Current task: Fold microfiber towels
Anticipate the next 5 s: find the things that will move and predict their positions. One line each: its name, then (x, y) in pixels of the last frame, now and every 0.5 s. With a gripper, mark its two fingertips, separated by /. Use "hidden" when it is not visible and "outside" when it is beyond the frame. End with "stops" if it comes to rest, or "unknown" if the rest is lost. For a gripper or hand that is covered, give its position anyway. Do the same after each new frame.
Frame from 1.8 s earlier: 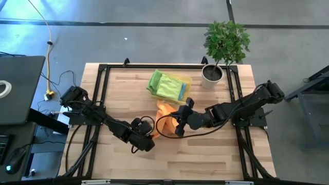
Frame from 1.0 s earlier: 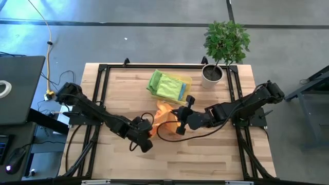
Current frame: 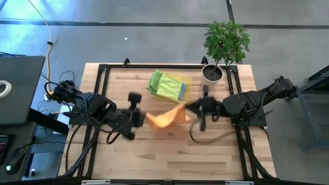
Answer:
orange microfiber towel: (167, 117) (168, 117) (169, 118) (169, 108) (166, 105) (166, 133) (165, 139) (164, 138) (164, 136) stops
robot's left gripper: (148, 118)/(148, 118) (147, 117)/(147, 117) (146, 109)/(146, 109) (144, 86)/(144, 86) (144, 103)/(144, 103) (144, 150)/(144, 150) (145, 157)/(145, 157) (150, 144)/(150, 144) (151, 132)/(151, 132) (153, 125)/(153, 125) (150, 118)/(150, 118)
robot's right gripper: (182, 110)/(182, 110) (183, 111)/(183, 111) (184, 116)/(184, 116) (194, 94)/(194, 94) (194, 105)/(194, 105) (191, 150)/(191, 150) (190, 156)/(190, 156) (190, 146)/(190, 146) (188, 132)/(188, 132) (187, 127)/(187, 127) (187, 124)/(187, 124)

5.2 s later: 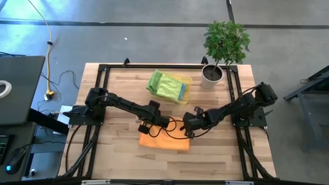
orange microfiber towel: (164, 134) (164, 133) (164, 133) (164, 133) (164, 134) (164, 136) (164, 137) (164, 137) (164, 137) (165, 137) (171, 136)
robot's left gripper: (149, 116)/(149, 116) (149, 116)/(148, 118) (146, 117)/(145, 120) (150, 126)/(149, 129) (142, 129)/(142, 132) (145, 142)/(146, 145) (144, 140)/(144, 144) (143, 140)/(144, 143) (143, 140)/(144, 143) (144, 140)/(144, 143) (150, 144)/(151, 147)
robot's right gripper: (187, 122)/(187, 122) (187, 124)/(189, 120) (187, 126)/(189, 122) (184, 131)/(186, 128) (186, 129)/(188, 126) (185, 120)/(188, 117) (185, 131)/(189, 127) (183, 132)/(186, 129) (180, 134)/(183, 131) (180, 132)/(182, 130) (185, 130)/(186, 130)

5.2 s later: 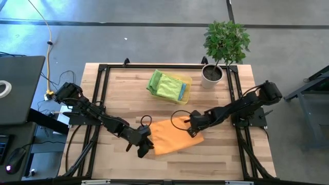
orange microfiber towel: (175, 135) (198, 132) (196, 132) (194, 133) (190, 133) (186, 132) (182, 131) stops
robot's left gripper: (153, 146)/(153, 148) (156, 147)/(157, 150) (159, 144)/(159, 146) (160, 147)/(160, 149) (157, 152)/(157, 154) (156, 153)/(156, 155) (157, 152)/(156, 155) (157, 152)/(156, 154) (158, 149)/(158, 151) (161, 146)/(160, 148) (167, 131)/(167, 133)
robot's right gripper: (191, 129)/(191, 129) (213, 123)/(213, 123) (214, 120)/(214, 120) (199, 128)/(199, 128) (188, 135)/(189, 134) (182, 133)/(182, 133) (176, 131)/(177, 131) (174, 126)/(179, 124) (177, 123)/(180, 120) (186, 128)/(189, 126) (180, 129)/(182, 127)

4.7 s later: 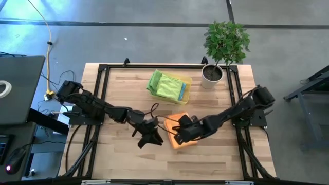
robot's left gripper: (163, 143)/(162, 145) (169, 124)/(169, 126) (171, 116)/(171, 118) (170, 117)/(171, 120) (170, 114)/(172, 117) (170, 114)/(172, 118) (170, 114)/(172, 118) (170, 114)/(172, 118) (170, 114)/(172, 118) (166, 115)/(168, 120) (171, 118)/(171, 124)
robot's right gripper: (178, 131)/(180, 128) (180, 128)/(181, 125) (185, 121)/(185, 119) (189, 118)/(188, 116) (189, 113)/(189, 111) (193, 111)/(193, 109) (196, 111)/(195, 108) (199, 112)/(199, 110) (201, 112)/(201, 109) (202, 114)/(202, 112) (202, 114)/(202, 112)

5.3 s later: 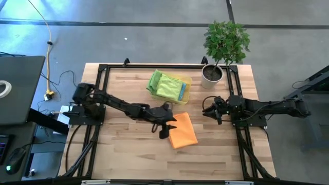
orange microfiber towel: (181, 130) (181, 130) (181, 130) (181, 132) (180, 135) (186, 129) (192, 108) (187, 91) (181, 85) (174, 85) (173, 86)
robot's left gripper: (176, 121)/(176, 127) (178, 116)/(179, 123) (178, 112)/(180, 119) (177, 119)/(179, 126) (176, 123)/(176, 128) (179, 125)/(179, 126) (193, 99)/(193, 99) (186, 81)/(187, 81) (173, 76)/(173, 76) (164, 78)/(165, 79) (163, 80)/(164, 81)

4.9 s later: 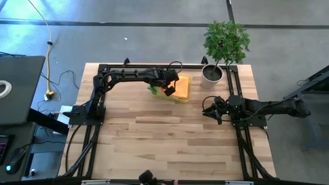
robot's left gripper: (165, 80)/(165, 81) (161, 74)/(164, 79) (157, 72)/(160, 78) (143, 84)/(145, 90) (128, 89)/(130, 95) (133, 93)/(134, 98) (133, 97)/(133, 102) (131, 97)/(131, 102) stops

